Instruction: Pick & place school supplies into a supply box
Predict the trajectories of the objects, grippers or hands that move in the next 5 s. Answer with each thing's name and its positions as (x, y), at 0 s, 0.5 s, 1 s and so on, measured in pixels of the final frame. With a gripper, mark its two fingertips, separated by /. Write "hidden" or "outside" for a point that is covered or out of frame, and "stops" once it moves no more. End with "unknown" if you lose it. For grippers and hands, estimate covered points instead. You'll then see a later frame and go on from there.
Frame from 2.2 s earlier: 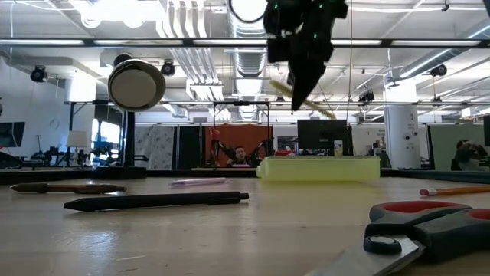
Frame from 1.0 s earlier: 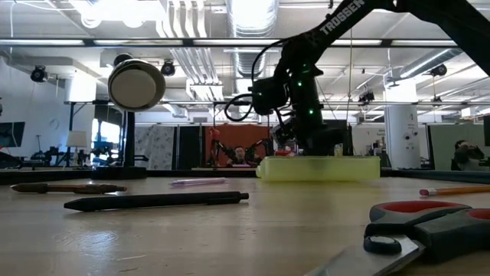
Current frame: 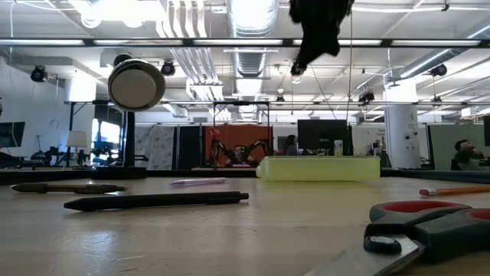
robot's left gripper: outside outside outside outside outside outside outside outside (120, 51)/(119, 51) outside outside
robot's right gripper: (298, 64)/(300, 67) (299, 21)/(300, 24) (300, 36)/(301, 39) (305, 19)/(305, 25) outside outside outside outside outside outside outside

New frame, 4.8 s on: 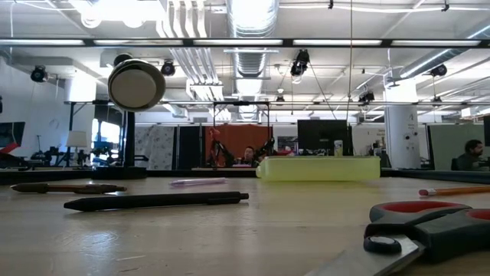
green pen: hidden hidden hidden hidden hidden hidden (330, 23) (329, 69) (323, 129) (317, 152) hidden
robot's right gripper: outside outside outside outside outside outside outside/(307, 0) (335, 77)/(334, 77) (330, 141)/(329, 141) (314, 160)/(313, 160) (322, 181)/(321, 180)

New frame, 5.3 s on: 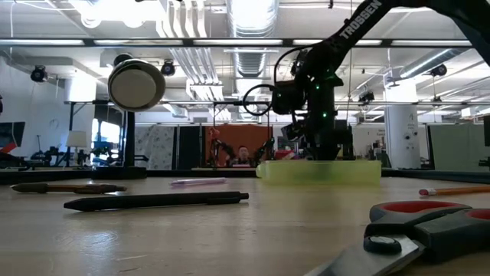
brown pen: (68, 189) (68, 189) (68, 189) (68, 189) (68, 189) (68, 189) (68, 189) (68, 189) (75, 173) (94, 145) (141, 92)
robot's left gripper: outside outside outside (170, 25)/(170, 18) (126, 69)/(122, 62) (82, 130)/(73, 127) (73, 162)/(62, 160) (58, 184)/(46, 183) (50, 184)/(49, 184) (86, 139)/(85, 139) (126, 93)/(125, 92)
robot's right gripper: (323, 181)/(321, 180) (329, 172)/(326, 172) (315, 125)/(315, 126) (305, 63)/(308, 67) (303, 35)/(305, 41) (305, 28)/(306, 34) (318, 6)/(316, 14) (321, 10)/(320, 17) (321, 10)/(320, 17) (320, 9)/(318, 16) outside

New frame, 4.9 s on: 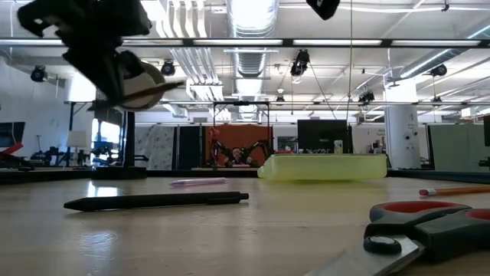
brown pen: (136, 96) (178, 70) (230, 50) (254, 35) (253, 42) (252, 64) (245, 177) (246, 183) stops
robot's left gripper: (119, 100)/(119, 99) (158, 74)/(158, 73) (211, 55)/(211, 55) (236, 39)/(236, 38) (236, 38)/(236, 38) (236, 40)/(236, 40) (238, 39)/(238, 39) (234, 42)/(234, 42) (212, 58)/(212, 58) (184, 71)/(184, 71) (176, 57)/(176, 57)
robot's right gripper: outside outside outside/(261, 12) (271, 23)/(269, 34) (274, 27)/(272, 37) (275, 26)/(272, 40) (273, 30)/(271, 46) (272, 37)/(270, 53) (268, 68)/(268, 82) (264, 100)/(265, 112) (229, 161)/(231, 164)

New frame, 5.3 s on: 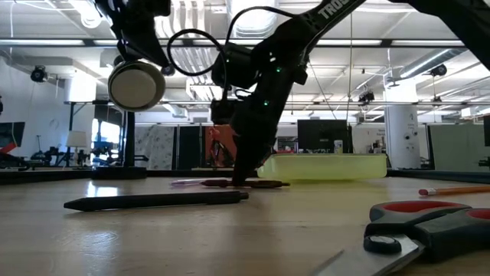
brown pen: (246, 184) (247, 147) (248, 110) (286, 94) (315, 87) hidden hidden hidden hidden hidden hidden
robot's left gripper: (167, 63)/(167, 63) (163, 66)/(163, 66) (163, 67)/(163, 67) (164, 67)/(164, 67) (164, 67)/(164, 67) (164, 67)/(164, 67) (164, 67)/(164, 67) (164, 67)/(164, 67) (164, 67)/(164, 67) (183, 83)/(183, 83) (186, 155)/(192, 151)
robot's right gripper: (235, 190)/(237, 189) (238, 185)/(238, 185) (235, 115)/(235, 116) (281, 70)/(280, 70) (313, 105)/(313, 106) (321, 154)/(321, 154) (323, 168)/(323, 168) (329, 172)/(327, 172) (313, 154)/(311, 154) (286, 100)/(287, 102) (296, 58)/(297, 61)

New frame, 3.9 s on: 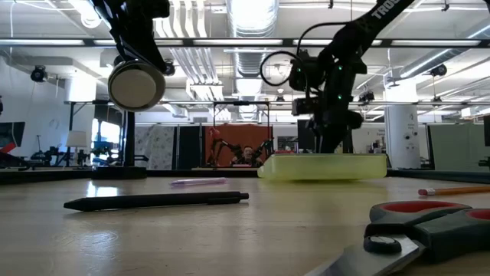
light pink pen: (199, 182) (199, 182) (199, 182) (198, 182) (192, 175) (192, 144) (197, 99) (202, 54) (231, 77) (259, 101) (288, 124)
robot's left gripper: (164, 67)/(164, 67) (177, 72)/(177, 72) (188, 142)/(194, 139) (178, 179)/(184, 178) (170, 187)/(171, 187) (160, 137)/(161, 137) (184, 80)/(184, 79) (195, 51)/(195, 50) (196, 50)/(197, 45) (202, 62)/(204, 53) (202, 67)/(205, 53)
robot's right gripper: (320, 163)/(318, 162) (287, 111)/(289, 112) (294, 65)/(295, 68) (306, 45)/(307, 47) (310, 43)/(311, 46) (286, 33)/(285, 36) (237, 39)/(232, 42) (230, 63)/(224, 60) (230, 61)/(229, 61) (255, 79)/(254, 79) (297, 125)/(297, 126)

